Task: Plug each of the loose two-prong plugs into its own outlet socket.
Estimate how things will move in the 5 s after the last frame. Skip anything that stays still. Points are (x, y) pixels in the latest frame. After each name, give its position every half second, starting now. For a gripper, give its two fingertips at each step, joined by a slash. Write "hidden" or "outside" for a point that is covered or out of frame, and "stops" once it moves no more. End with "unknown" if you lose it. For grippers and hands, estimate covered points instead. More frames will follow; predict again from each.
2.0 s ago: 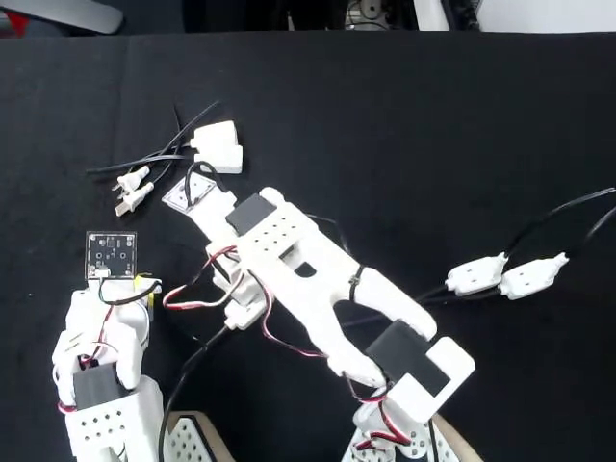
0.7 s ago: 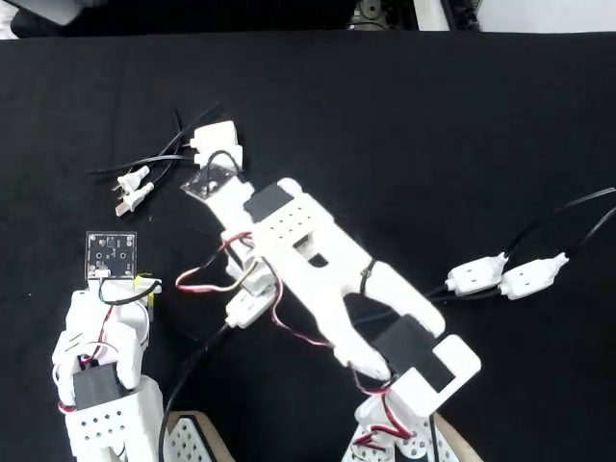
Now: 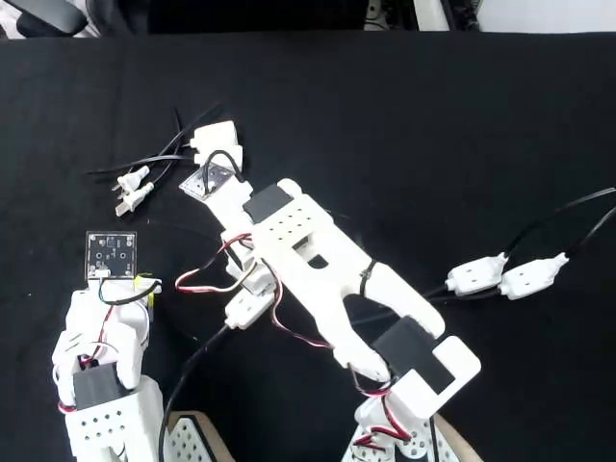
white outlet socket with black cord: (249, 305) (248, 310) (247, 315) (247, 315) (269, 306) (310, 292) (399, 270) (463, 255) (491, 247) hidden hidden
right gripper: (260, 281)/(270, 270) (258, 287)/(269, 276) (257, 292)/(268, 282) (257, 295)/(268, 284) (277, 285)/(288, 275) (318, 272)/(330, 263) (413, 255)/(426, 248) (479, 244)/(493, 239) (503, 234)/(519, 230) (492, 221)/(512, 216) (480, 208)/(505, 201)

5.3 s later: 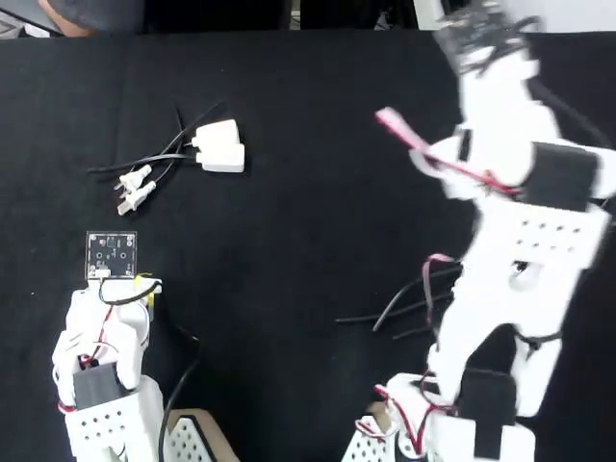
white outlet socket with black cord: (221, 158) (221, 158) (221, 158) (221, 158) (221, 158) (221, 158) (221, 161) (225, 205) hidden hidden hidden
white two-prong plug with black cord: (138, 197) (138, 197) (138, 197) hidden hidden hidden hidden hidden hidden hidden (149, 232)
white two-prong plug with black cord: (134, 179) (134, 179) (134, 179) hidden hidden hidden hidden hidden hidden hidden (135, 226)
left gripper: (125, 303)/(114, 303) (127, 303)/(115, 303) (136, 300)/(125, 299) (148, 248)/(132, 246) (164, 196)/(143, 194) (183, 166)/(160, 164) (161, 166)/(151, 166) (167, 210)/(158, 209) (174, 245)/(165, 242) (181, 280)/(172, 275) (185, 306)/(177, 299)
right gripper: (474, 200)/(500, 193) (370, 241)/(394, 230) (353, 266)/(375, 254) (366, 269)/(388, 258) (371, 269)/(392, 258) (371, 269)/(392, 258) (371, 269)/(392, 259) (371, 269)/(392, 259) (377, 268)/(399, 259) (384, 267)/(407, 260) (390, 266)/(413, 259)

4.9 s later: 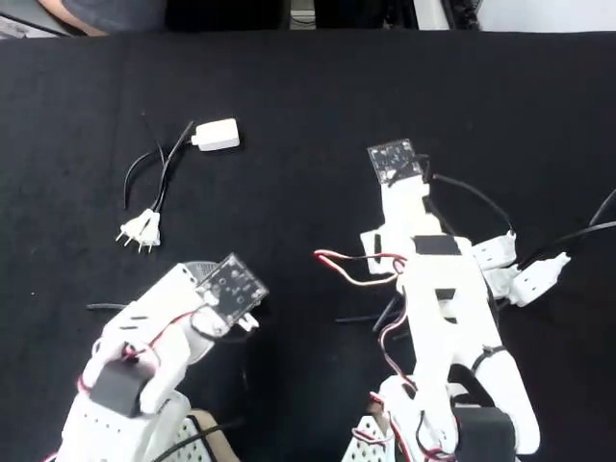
white outlet socket with black cord: hidden hidden hidden hidden (223, 241) (223, 241) (223, 241) (223, 241) (222, 242) (220, 244) (226, 281)
left gripper: (186, 308)/(177, 301) (181, 300)/(174, 292) (177, 292)/(171, 283) (177, 276)/(170, 269) (177, 265)/(169, 258) (185, 262)/(167, 248) (206, 263)/(188, 240) (208, 264)/(193, 238) (205, 263)/(192, 241) (200, 260)/(193, 248) (208, 294)/(200, 284)

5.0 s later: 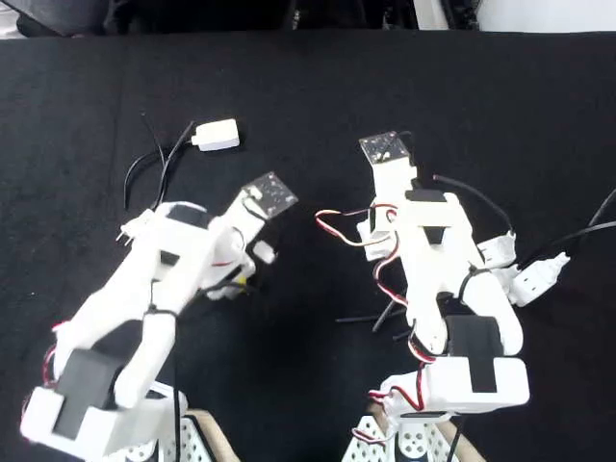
white two-prong plug with black cord: (149, 232) hidden hidden hidden (149, 232) (149, 232) (149, 232) hidden hidden hidden (177, 239)
left gripper: (208, 294)/(200, 284) (212, 307)/(202, 297) (177, 310)/(164, 304) (143, 314)/(127, 311) (116, 318)/(99, 320) (95, 324)/(79, 328) (75, 326)/(60, 332) stops
right gripper: (387, 257)/(410, 250) (387, 257)/(410, 250) (368, 249)/(390, 241) (349, 241)/(371, 231) (281, 222)/(301, 209) (178, 211)/(196, 197) (148, 231)/(167, 218) (143, 233)/(162, 221) (145, 231)/(161, 221) (151, 227)/(164, 219) (167, 216)/(185, 207)

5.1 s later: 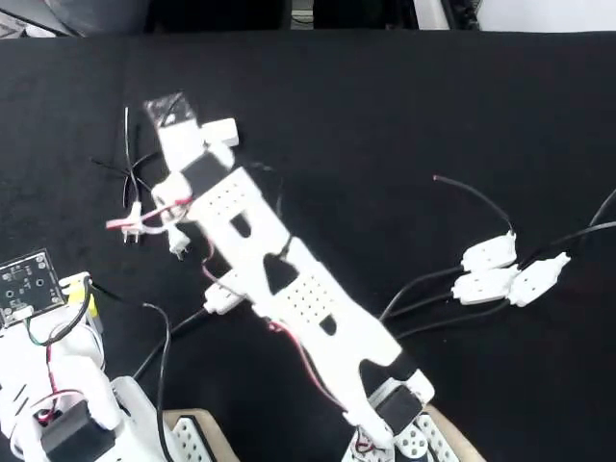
white two-prong plug with black cord: (177, 239) (177, 239) hidden hidden hidden (303, 195) hidden hidden hidden hidden hidden
left gripper: (75, 327)/(60, 333) (75, 327)/(60, 333) (75, 327)/(60, 333) (75, 327)/(60, 333) (76, 327)/(60, 333) (76, 327)/(60, 333) (109, 313)/(94, 316) (130, 305)/(114, 305) stops
right gripper: (170, 214)/(190, 204) (176, 212)/(196, 198) (161, 237)/(181, 223) (178, 233)/(189, 224) (229, 224)/(241, 216) (281, 214)/(293, 207) (317, 244)/(330, 237) (321, 257)/(334, 250) (315, 248)/(327, 240) (312, 241)/(325, 233) (310, 234)/(322, 226)

